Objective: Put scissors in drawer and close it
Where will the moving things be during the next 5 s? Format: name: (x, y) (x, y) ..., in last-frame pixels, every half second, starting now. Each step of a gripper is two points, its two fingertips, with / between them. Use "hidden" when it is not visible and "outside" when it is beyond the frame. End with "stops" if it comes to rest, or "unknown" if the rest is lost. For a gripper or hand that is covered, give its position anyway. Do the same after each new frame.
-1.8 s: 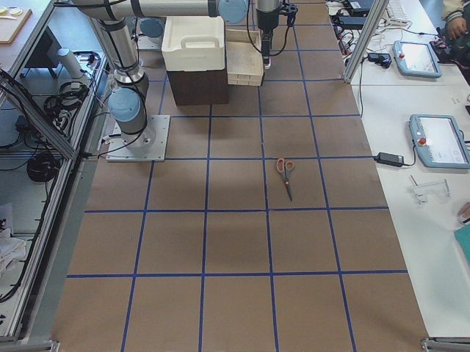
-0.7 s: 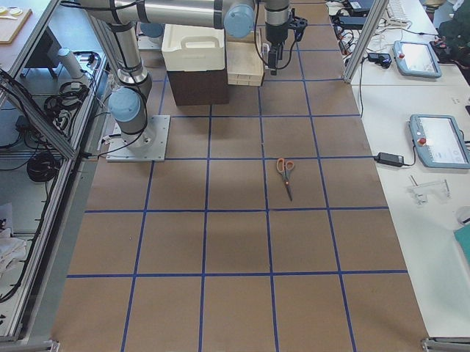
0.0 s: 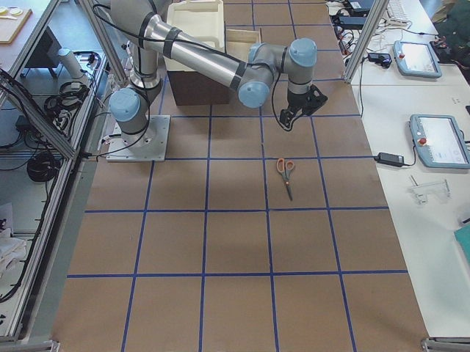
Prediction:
orange-handled scissors: (286, 175) (286, 175) (286, 175) (286, 175) (286, 175) (286, 175) (286, 175) (287, 170) (288, 164) (289, 158) (285, 124)
robot's right gripper: (304, 115)/(288, 127) (301, 148)/(282, 156) (292, 166)/(272, 170) (297, 175)/(278, 179) (297, 175)/(278, 179) (295, 176)/(277, 180) (292, 177)/(280, 180) (290, 178)/(282, 179) (291, 176)/(283, 178) (292, 162)/(284, 163) (292, 130)/(283, 131)

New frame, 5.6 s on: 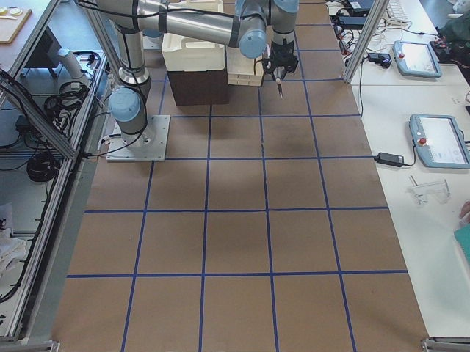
orange-handled scissors: (278, 78) (269, 66) (261, 54) (253, 47) (249, 49) (247, 50) (245, 51) (243, 52) (242, 54) stops
robot's right gripper: (283, 81)/(274, 81) (272, 52)/(264, 52) (264, 45)/(256, 44) (257, 48)/(250, 47) (254, 51)/(247, 49) (250, 53)/(243, 51) (249, 54)/(242, 52) (247, 54)/(240, 52) (245, 56)/(238, 54) (247, 54)/(238, 52) (252, 47)/(242, 46)

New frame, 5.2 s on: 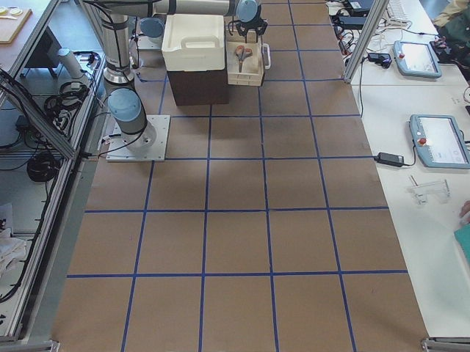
robot's left gripper: outside outside outside (278, 11)/(278, 20) (282, 34)/(284, 44) (279, 45)/(283, 55) (272, 44)/(276, 55) (270, 44)/(274, 54) (267, 43)/(271, 53) (264, 41)/(268, 52) (261, 41)/(265, 51)
robot's right gripper: (256, 43)/(246, 43) (267, 42)/(256, 45) (277, 49)/(265, 54) (276, 53)/(271, 56) (275, 55)/(269, 61) (273, 41)/(266, 56) (269, 41)/(267, 55) (264, 46)/(264, 59) (263, 47)/(262, 60) (262, 47)/(262, 60) (261, 42)/(262, 57)

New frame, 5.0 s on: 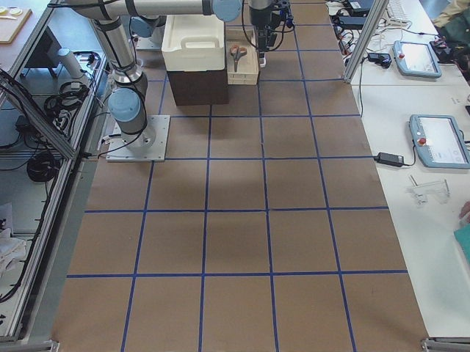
wooden drawer with white handle: (241, 56) (236, 56) (232, 56) (226, 55) (221, 55) (218, 55) (216, 55) (214, 55) stops
robot's left gripper: (261, 41)/(265, 51) (257, 40)/(261, 51) (252, 39)/(255, 50) (245, 38)/(248, 50) (241, 37)/(244, 49) (238, 34)/(242, 46) (236, 36)/(239, 48) (234, 36)/(237, 49) (231, 35)/(234, 48) (230, 36)/(233, 49) (239, 29)/(244, 41)

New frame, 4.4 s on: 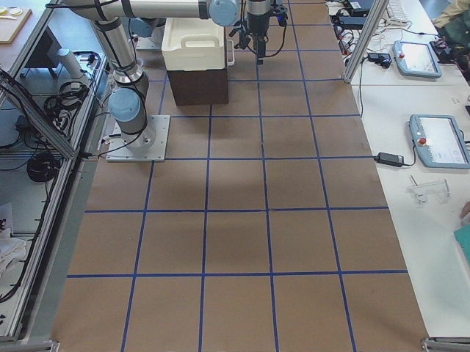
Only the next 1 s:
robot's left gripper: (229, 36)/(233, 49) (237, 31)/(241, 43) (260, 14)/(268, 23)

